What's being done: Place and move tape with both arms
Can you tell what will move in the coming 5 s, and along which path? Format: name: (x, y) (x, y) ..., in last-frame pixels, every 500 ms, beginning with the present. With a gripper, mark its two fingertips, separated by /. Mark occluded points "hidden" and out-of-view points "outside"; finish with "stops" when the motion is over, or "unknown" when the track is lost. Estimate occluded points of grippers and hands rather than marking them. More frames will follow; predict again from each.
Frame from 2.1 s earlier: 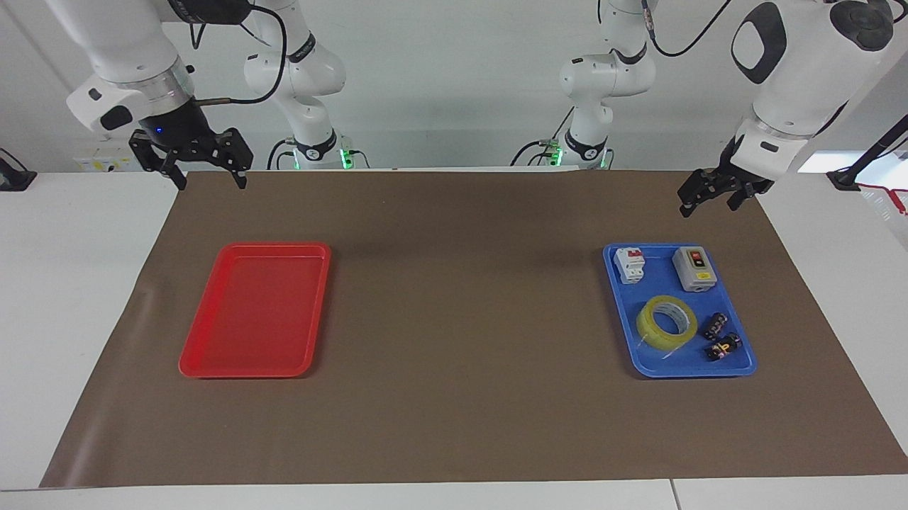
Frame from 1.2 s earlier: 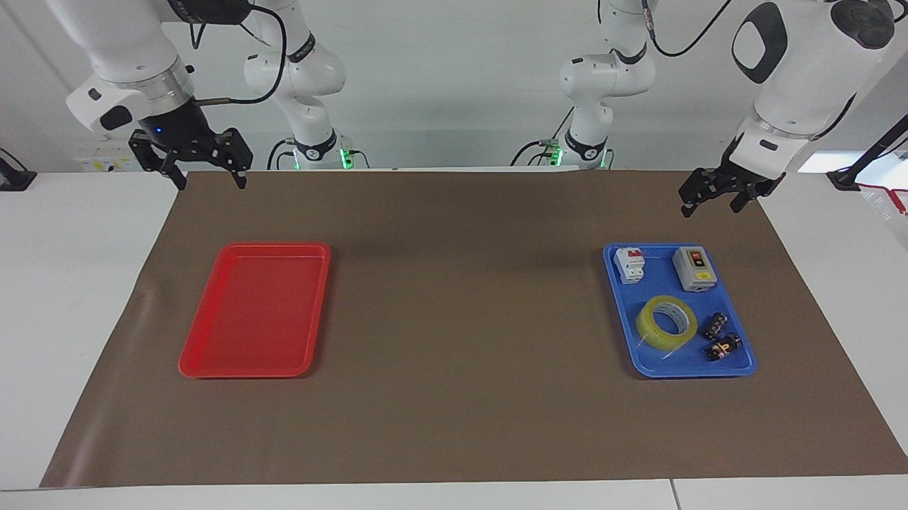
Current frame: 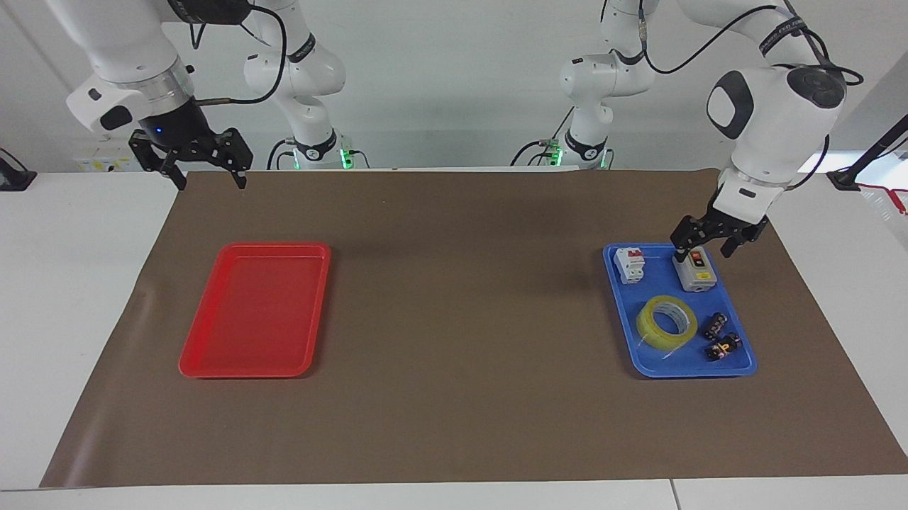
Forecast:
yellow tape roll: (667, 323) (667, 323) (666, 322) (661, 319) (668, 316) (618, 305) (527, 294) (466, 295) (458, 305) stops
robot's left gripper: (683, 257)/(726, 252) (685, 305)/(724, 299) (678, 313)/(699, 310) (682, 312)/(691, 311) (686, 312)/(694, 311) (682, 297)/(691, 295) (536, 283)/(545, 281) (478, 290)/(486, 288) (472, 298)/(493, 293) (542, 288)/(583, 280) (631, 249)/(675, 245)
robot's right gripper: (184, 185)/(240, 184) (185, 185)/(240, 184) (185, 185)/(240, 184) (185, 185)/(240, 184) (185, 185)/(240, 184) (185, 185)/(240, 184) (184, 185)/(240, 184) (185, 185)/(240, 185) (185, 186)/(240, 185) (193, 195)/(247, 194) (281, 202)/(333, 200)

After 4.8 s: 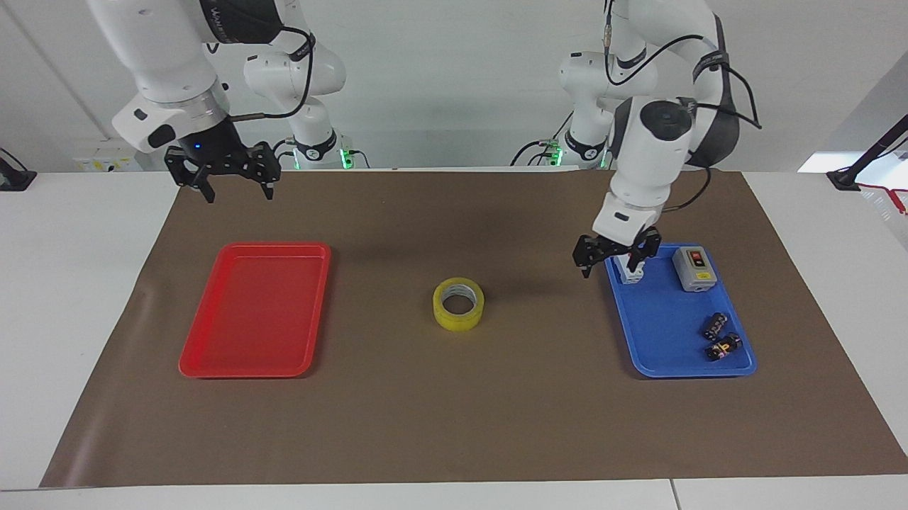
yellow tape roll: (458, 305) (458, 305) (458, 305) (458, 305) (458, 305) (458, 302) (431, 301) (314, 295) (263, 301) stops
robot's left gripper: (589, 274)/(631, 268) (670, 221)/(716, 219) (686, 212)/(733, 209) stops
robot's right gripper: (218, 198)/(272, 195) (353, 223)/(401, 222) (401, 270)/(445, 266) (423, 301)/(461, 292) (421, 309)/(458, 299) (431, 312)/(447, 307) (410, 312)/(419, 310) (287, 304)/(298, 302) (239, 312)/(249, 310) stops

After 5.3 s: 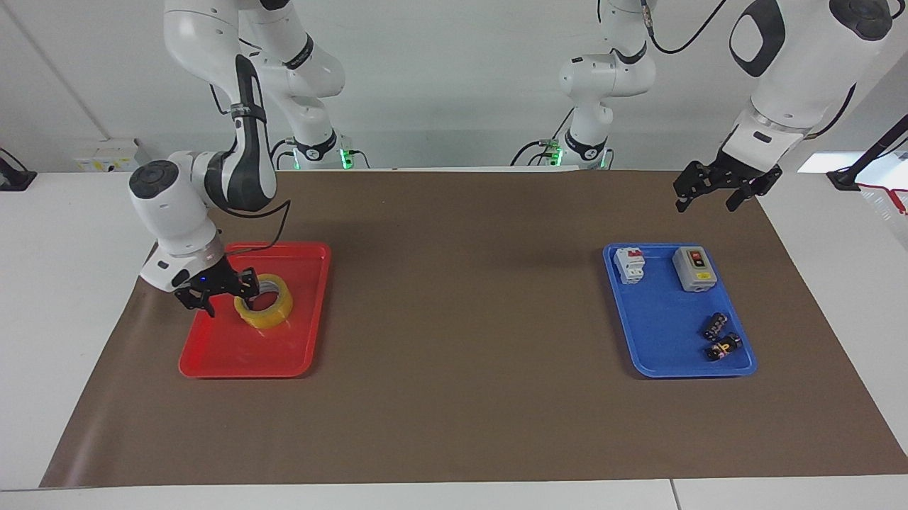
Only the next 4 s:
robot's right gripper: (214, 314)/(249, 307) (203, 276)/(255, 277) (196, 198)/(250, 203) (183, 172)/(239, 176) (188, 155)/(243, 158) stops

